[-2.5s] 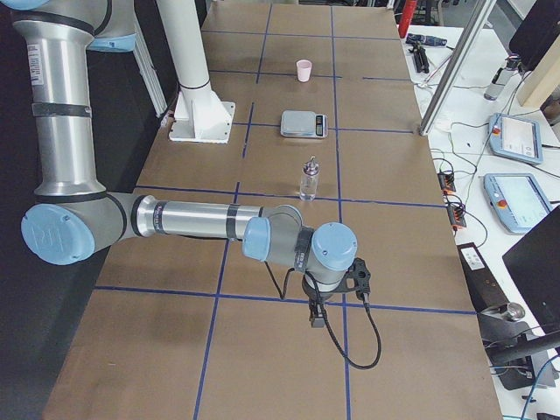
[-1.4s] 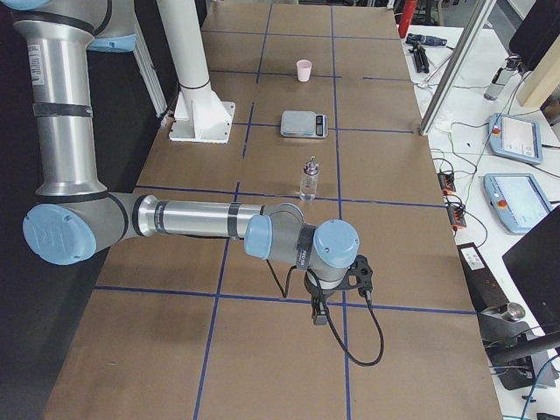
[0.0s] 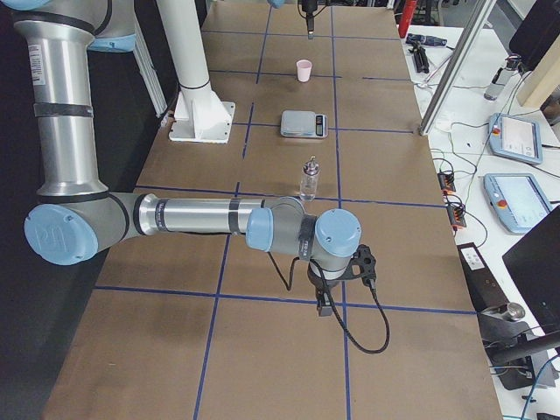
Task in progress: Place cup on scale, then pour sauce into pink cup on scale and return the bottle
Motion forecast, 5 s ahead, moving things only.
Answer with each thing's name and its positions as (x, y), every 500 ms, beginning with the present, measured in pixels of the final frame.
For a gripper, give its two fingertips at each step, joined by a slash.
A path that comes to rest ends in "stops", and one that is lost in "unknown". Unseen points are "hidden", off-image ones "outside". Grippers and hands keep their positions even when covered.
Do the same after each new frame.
pink cup: (304, 70) (304, 70) (304, 70) (304, 70) (304, 70) (304, 69) (307, 67) (309, 66) (309, 75) (309, 91) (308, 107)
robot's left gripper: (309, 34)/(310, 39) (302, 51)/(304, 57) (304, 56)/(307, 62) (304, 57)/(306, 63) (302, 60)/(304, 65) (301, 63)/(303, 67) (301, 63)/(301, 63) (306, 58)/(306, 58) (316, 71)/(316, 71) (310, 95)/(310, 95) (305, 103)/(305, 103)
robot's right gripper: (316, 274)/(320, 307) (316, 273)/(321, 306) (316, 273)/(321, 306) (316, 273)/(321, 306) (316, 273)/(321, 306) (316, 273)/(321, 306) (317, 271)/(322, 304) (319, 263)/(326, 296) (322, 254)/(327, 286) (322, 246)/(327, 278) (324, 240)/(329, 271)

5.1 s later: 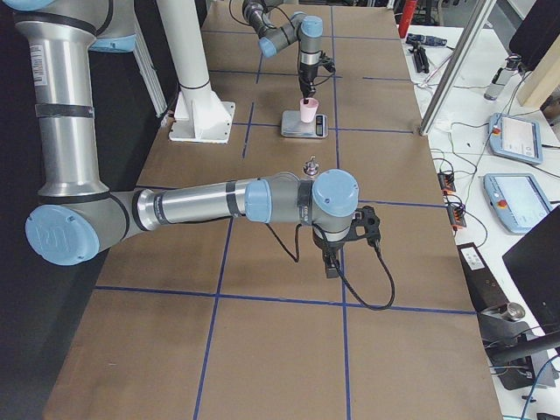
robot's left gripper: (305, 103)/(305, 104) (300, 106)/(300, 106) (298, 104)/(299, 106) (292, 86)/(297, 95) (301, 62)/(304, 70) (310, 44)/(311, 52) (315, 33)/(314, 42) (315, 32)/(314, 41) (315, 30)/(313, 39) (317, 22)/(312, 32) (320, 14)/(314, 25)
robot's right gripper: (324, 239)/(329, 270) (324, 236)/(330, 268) (324, 236)/(330, 268) (324, 225)/(331, 256) (309, 190)/(314, 218) (289, 150)/(289, 174) (281, 147)/(280, 170) (278, 152)/(277, 171) (282, 162)/(281, 181) (286, 171)/(287, 190) (289, 173)/(290, 191)

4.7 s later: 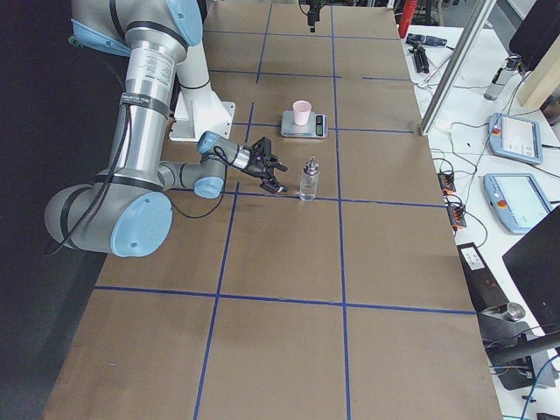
clear glass sauce bottle: (309, 181) (309, 181) (309, 181) (309, 181) (309, 181) (309, 181) (310, 179) (312, 176) (314, 173) (320, 151) (327, 130)
robot's left gripper: (317, 21)/(313, 31) (320, 13)/(315, 23) stops
robot's right gripper: (287, 172)/(288, 190) (289, 174)/(291, 192) (293, 175)/(295, 191) (298, 175)/(300, 191) (305, 171)/(307, 187) (309, 174)/(311, 190) (310, 176)/(312, 191) (311, 176)/(313, 191) (320, 166)/(323, 178) (327, 149)/(330, 160) (330, 128)/(333, 137)

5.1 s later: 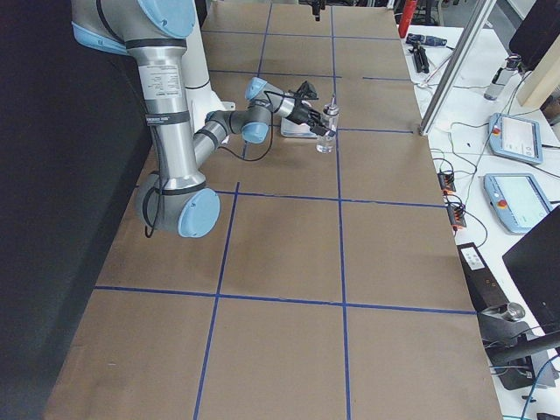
clear glass sauce bottle: (328, 127) (331, 120) (327, 118) (323, 118) (319, 118) (316, 117) stops
robot's left gripper: (322, 10)/(317, 21) outside/(319, 9) outside outside stops
robot's right gripper: (330, 126)/(334, 135) (332, 123)/(338, 125) (329, 122)/(335, 121) (328, 124)/(333, 119) (320, 123)/(323, 114) (318, 121)/(320, 110) stops

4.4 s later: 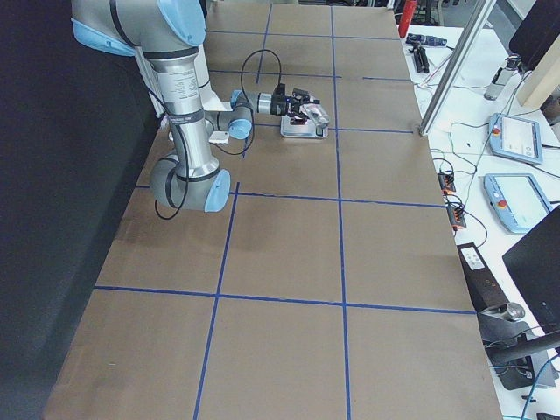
clear glass sauce bottle: (315, 113) (315, 114) (315, 116) (315, 117) (315, 118) (313, 118) (310, 118) (310, 130) (311, 147) (313, 159) (315, 169)
robot's right gripper: (318, 118)/(320, 104) (318, 120)/(320, 106) (318, 120)/(320, 106) (318, 120)/(320, 107) (317, 120)/(320, 108) (315, 118)/(318, 110) (313, 119)/(316, 117) (310, 127)/(313, 133) (315, 144)/(315, 155) (318, 158)/(316, 170) (321, 167)/(318, 179)

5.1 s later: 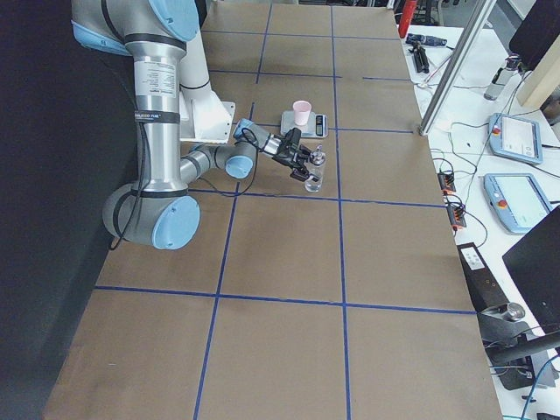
clear glass sauce bottle: (315, 171) (314, 174) (313, 177) (312, 180) stops
robot's right gripper: (321, 168)/(318, 180) (320, 172)/(317, 184) (319, 176)/(317, 188) (318, 178)/(315, 190) (317, 178)/(315, 190) (317, 178)/(315, 190) (316, 175)/(313, 191) (316, 174)/(312, 191) (306, 175)/(303, 192) (295, 169)/(292, 185) (289, 147)/(286, 160)

